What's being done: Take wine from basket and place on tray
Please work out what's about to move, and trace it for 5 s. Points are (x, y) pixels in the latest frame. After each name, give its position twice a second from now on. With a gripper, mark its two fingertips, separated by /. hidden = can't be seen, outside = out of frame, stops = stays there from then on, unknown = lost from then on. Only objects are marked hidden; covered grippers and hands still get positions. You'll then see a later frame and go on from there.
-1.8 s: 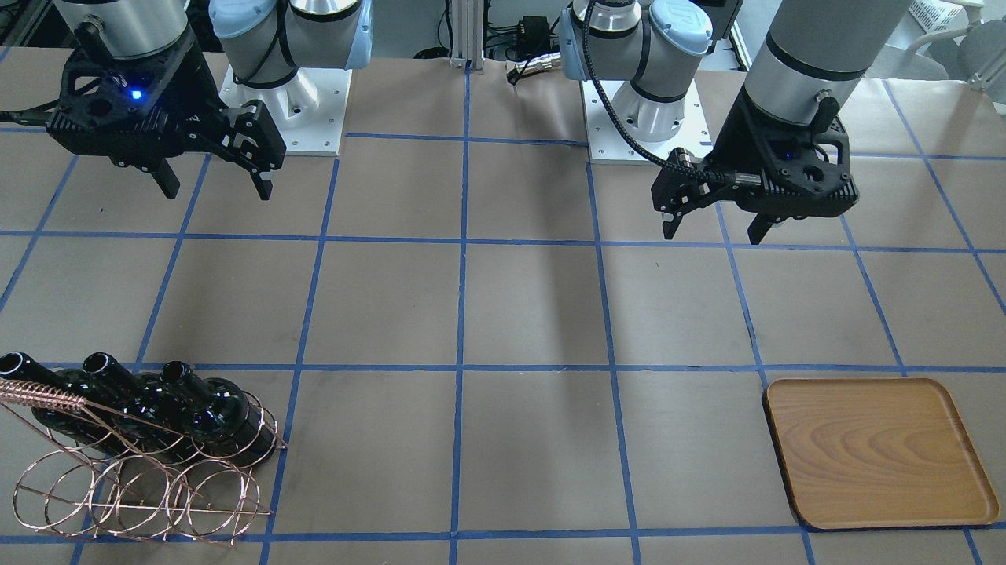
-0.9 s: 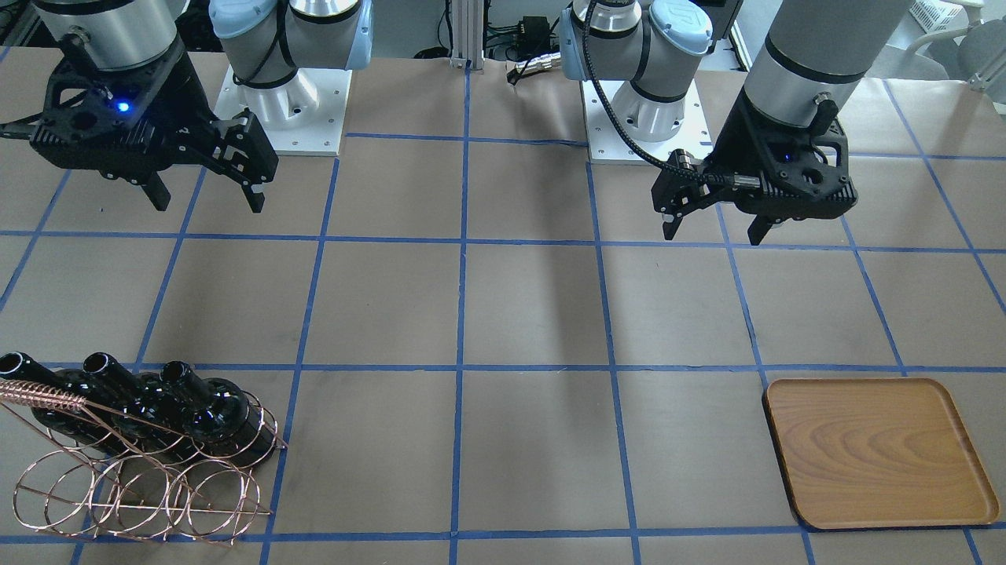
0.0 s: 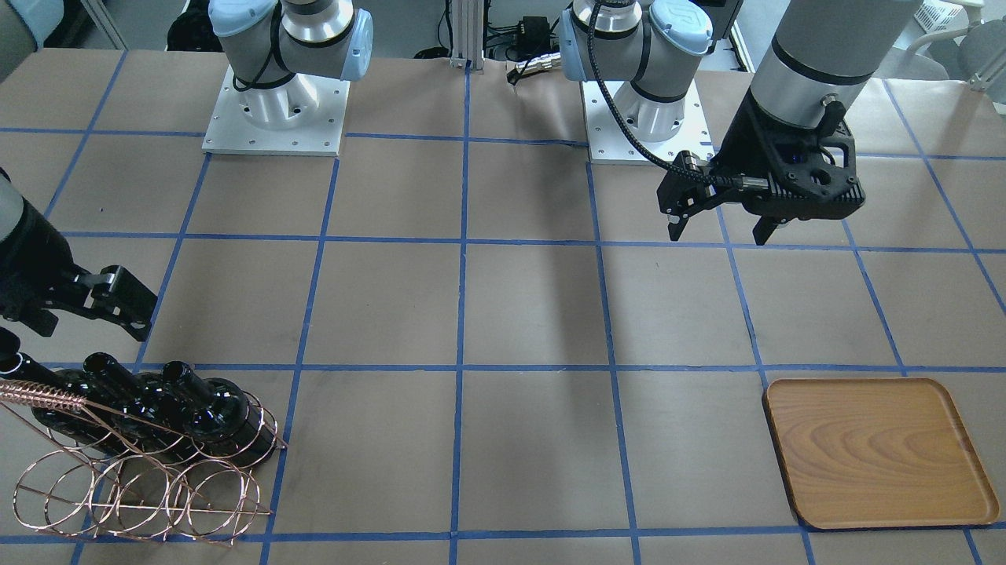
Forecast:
dark wine bottle: (145, 406) (145, 406) (139, 401) (119, 383) (104, 365) (200, 343) (297, 321) (387, 304) (450, 308) (513, 312) (531, 314)
robot's left gripper: (753, 240)/(675, 236) (751, 240)/(673, 236) (752, 242)/(675, 238) (752, 242)/(675, 238) (755, 243)/(678, 239) (748, 244)/(671, 240) (753, 243)/(676, 239) (800, 244)/(723, 243) (819, 243)/(742, 245) stops
robot's right gripper: (142, 331)/(53, 325) (143, 366)/(66, 361) (130, 370)/(86, 368) (96, 365)/(65, 363) (54, 304)/(18, 300) (122, 223)/(90, 219) (259, 221)/(231, 214) (395, 255)/(369, 246) (482, 277)/(459, 268) (526, 266)/(504, 257) (547, 260)/(525, 252)

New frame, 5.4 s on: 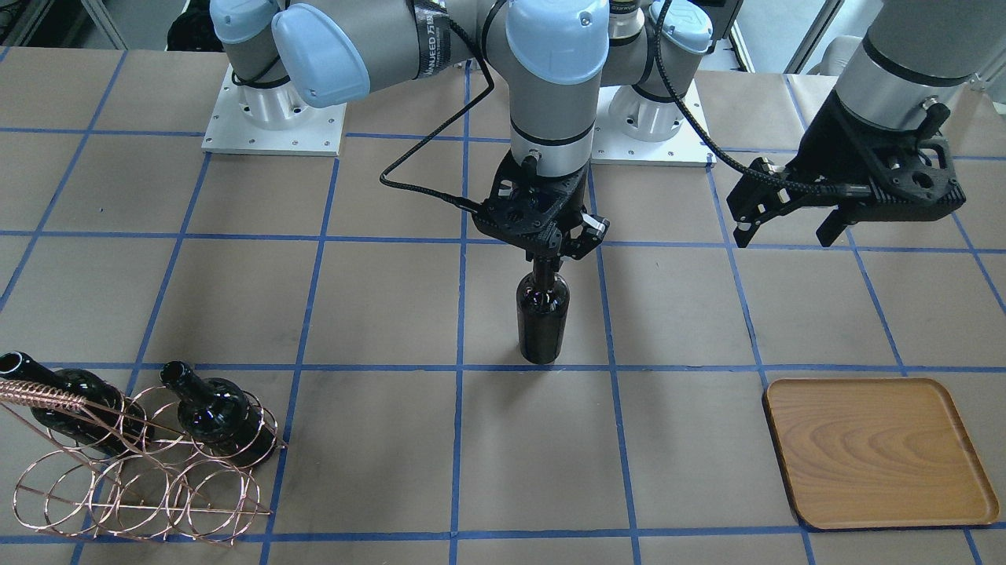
robot's left gripper: (817, 242)/(741, 243) (816, 242)/(740, 243) (816, 242)/(740, 243) (816, 242)/(740, 243) (811, 245)/(735, 246) (738, 244)/(661, 241) (634, 248)/(558, 242) (594, 277)/(525, 270) (589, 285)/(526, 276) (580, 283)/(538, 278) (572, 281)/(546, 278)
robot's right gripper: (554, 266)/(532, 257) (555, 268)/(533, 259) (555, 267)/(532, 258) (572, 262)/(519, 243) (536, 230)/(467, 213) (392, 195)/(309, 182) (314, 163)/(224, 160) (309, 154)/(217, 156) stops

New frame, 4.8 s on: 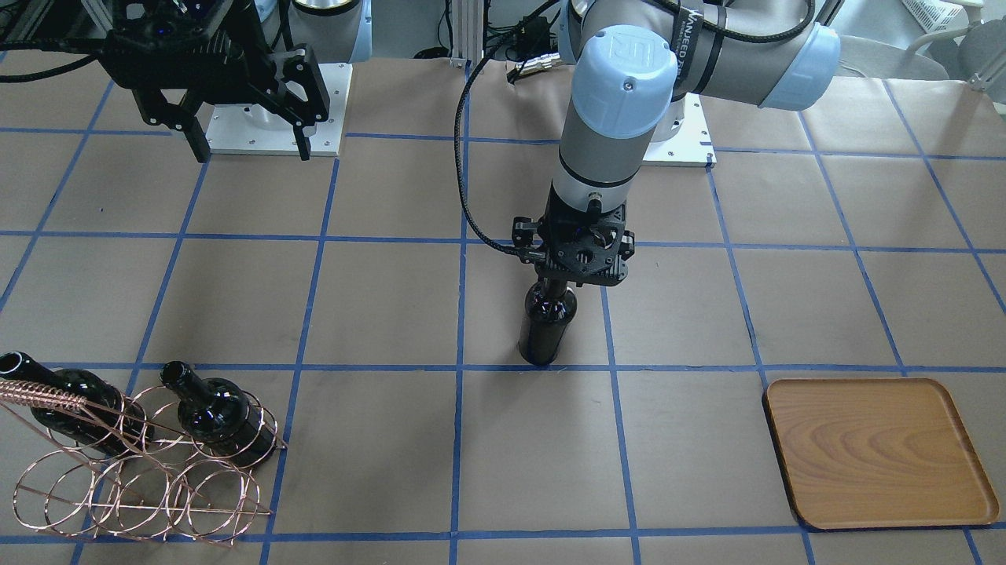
dark wine bottle: (547, 317) (546, 320) (640, 342) (749, 366) (858, 391) (898, 410) (916, 428) (918, 433) stops
robot's left gripper: (577, 281)/(542, 276) (569, 283)/(546, 280) (601, 292)/(576, 289) (752, 312)/(724, 308) (928, 346)/(898, 340) (989, 380)/(961, 375) (994, 398)/(967, 393) (991, 403)/(963, 398) outside/(960, 380) (991, 322)/(915, 320) (870, 265)/(786, 265)

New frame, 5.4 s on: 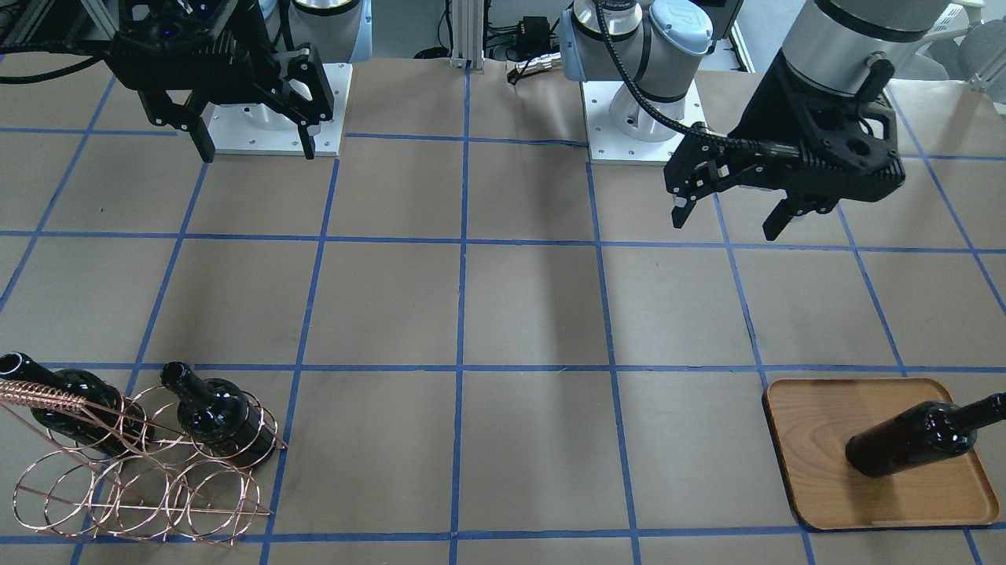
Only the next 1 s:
robot's left gripper: (767, 235)/(683, 225) (740, 204)/(660, 192) (748, 195)/(668, 188)

